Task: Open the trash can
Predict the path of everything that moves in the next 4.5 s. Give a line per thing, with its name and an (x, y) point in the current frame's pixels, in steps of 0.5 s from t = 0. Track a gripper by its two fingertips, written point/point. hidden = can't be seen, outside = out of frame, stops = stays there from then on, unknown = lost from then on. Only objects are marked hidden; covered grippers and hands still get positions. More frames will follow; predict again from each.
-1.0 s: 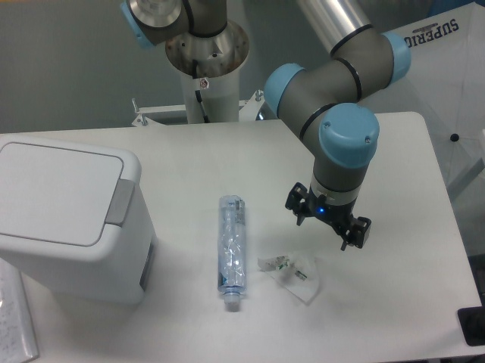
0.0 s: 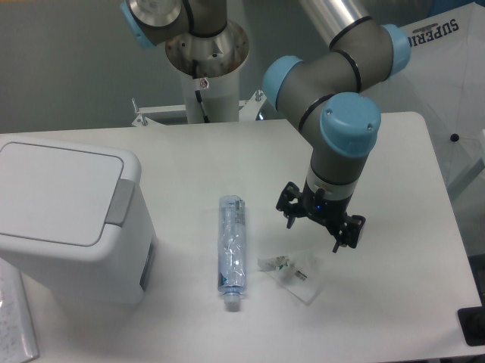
white trash can lid: (56, 194) (56, 194) (56, 194) (56, 194) (56, 194) (53, 191) (39, 179) (14, 164) (6, 159) (6, 159)
gripper: (335, 248)/(293, 226) (305, 249)/(260, 229) (256, 230)/(208, 207) (218, 225)/(167, 200) (170, 229)/(119, 201) (172, 235)/(122, 207) (174, 239)/(125, 211) (200, 236)/(146, 210) (267, 241)/(213, 220) (345, 255)/(294, 246)

